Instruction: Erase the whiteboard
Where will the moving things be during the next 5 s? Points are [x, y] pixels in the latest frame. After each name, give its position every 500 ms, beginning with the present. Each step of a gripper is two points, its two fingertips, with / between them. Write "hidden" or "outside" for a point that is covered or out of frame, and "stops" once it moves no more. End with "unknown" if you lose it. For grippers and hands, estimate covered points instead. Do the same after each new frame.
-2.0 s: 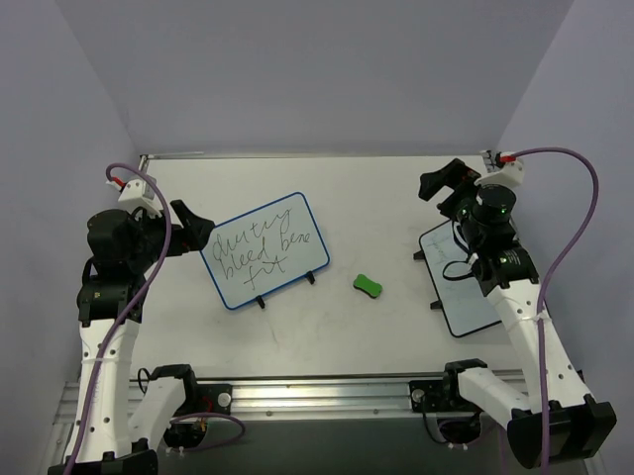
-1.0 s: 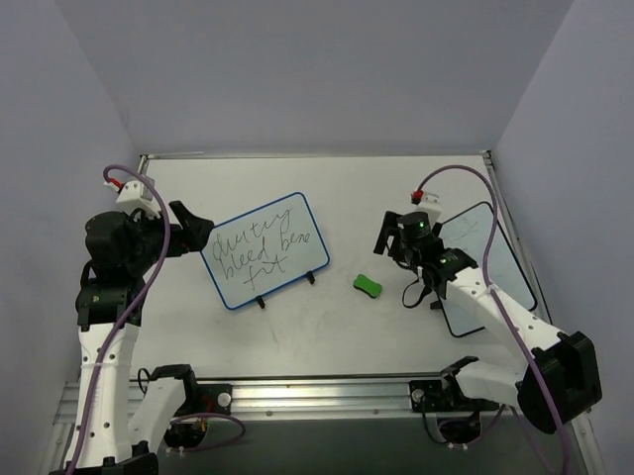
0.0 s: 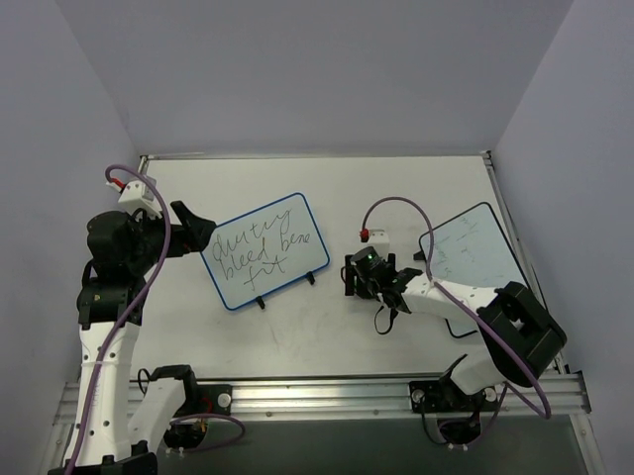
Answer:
right gripper: [349, 294]/[386, 291] [349, 295]/[386, 290] [347, 291]/[387, 284] [347, 293]/[386, 285] [351, 290]/[390, 283] [346, 293]/[384, 287] [342, 296]/[379, 289] [342, 294]/[376, 285] stops

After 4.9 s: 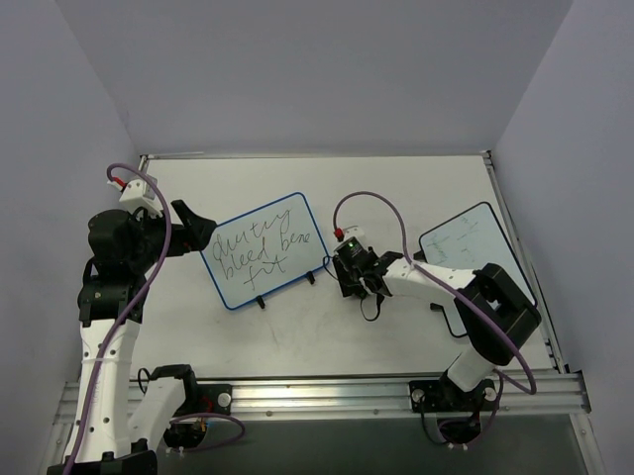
left gripper: [215, 224]/[179, 201] [215, 224]/[179, 201] [215, 224]/[179, 201] [215, 224]/[179, 201] [215, 224]/[179, 201] [215, 224]/[179, 201] [213, 222]/[177, 200] [206, 216]/[175, 188] [206, 201]/[179, 168] [213, 199]/[192, 170] [225, 211]/[213, 194]
right gripper: [346, 295]/[373, 286] [348, 294]/[372, 286] [346, 291]/[370, 284] [346, 290]/[369, 284] [347, 290]/[368, 284] [347, 291]/[368, 285] [349, 292]/[368, 286] [337, 281]/[355, 276] [298, 264]/[315, 261] [270, 252]/[287, 248] [249, 229]/[266, 227]

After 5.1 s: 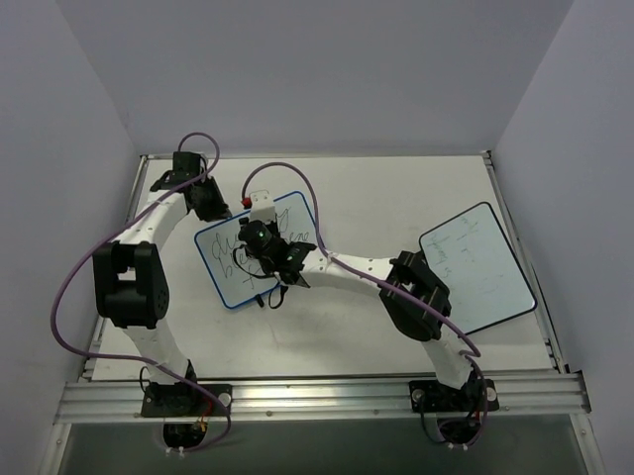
blue-framed whiteboard: [263, 249] [263, 248] [263, 248] [265, 249] [265, 249] [273, 249] [280, 249] stops
green eraser: hidden hidden hidden hidden hidden hidden hidden hidden [274, 219] [272, 224] [267, 233]
left gripper: [229, 215]/[219, 201] [234, 214]/[226, 206] [235, 215]/[229, 208] [238, 216]/[233, 209] [239, 215]/[234, 209] [241, 216]/[237, 210] [244, 218]/[240, 211] [247, 219]/[244, 212] [250, 219]/[247, 212] stops
right gripper: [244, 223]/[261, 221] [249, 217]/[265, 216] [282, 205]/[299, 205] [265, 210]/[282, 208] [255, 209]/[272, 206] [275, 197]/[292, 196] [289, 191]/[306, 191] [273, 200]/[290, 200] [267, 209]/[282, 212] [266, 218]/[281, 225] [262, 227]/[276, 235]

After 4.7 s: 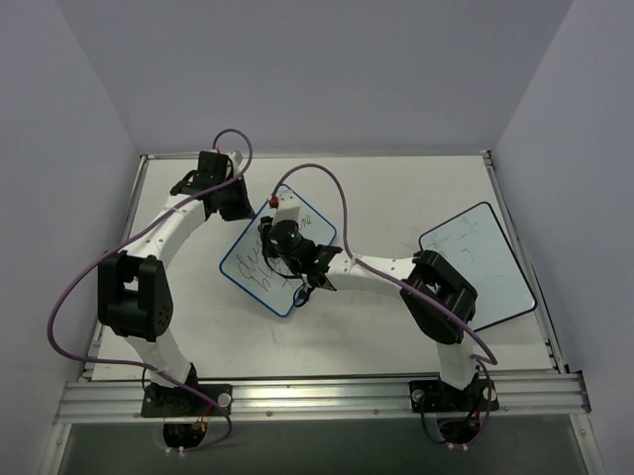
right gripper: [265, 223]/[278, 231] [260, 230]/[273, 238] [262, 231]/[274, 240] [253, 243]/[268, 246] [244, 254]/[260, 255] [250, 249]/[266, 250] [249, 246]/[265, 245] [235, 250]/[251, 246] [237, 245]/[254, 241] [236, 247]/[253, 242] [222, 269]/[239, 263]

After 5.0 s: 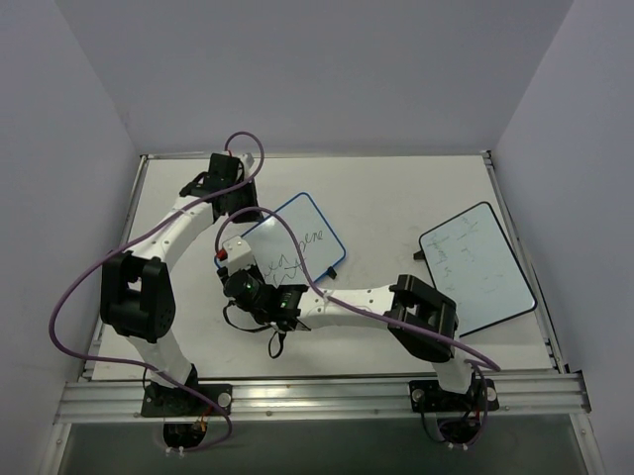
right gripper: [221, 271]/[238, 265] [235, 261]/[252, 256] [243, 252]/[260, 248] [230, 268]/[247, 264] [232, 274]/[249, 269] [254, 264]/[271, 261] [250, 272]/[267, 268] [239, 284]/[256, 279] [237, 286]/[254, 282] [246, 279]/[264, 274] [266, 260]/[283, 257]

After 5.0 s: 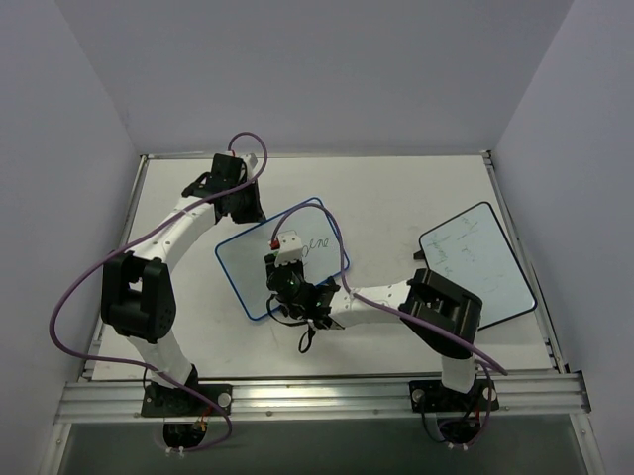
right gripper: [268, 258]/[285, 255] [265, 256]/[281, 253] [255, 254]/[272, 251] [289, 238]/[305, 238] [286, 234]/[303, 233] [273, 237]/[290, 235] [294, 234]/[311, 233] [318, 230]/[334, 233] [312, 226]/[329, 227] [284, 229]/[301, 229] [303, 225]/[320, 227]

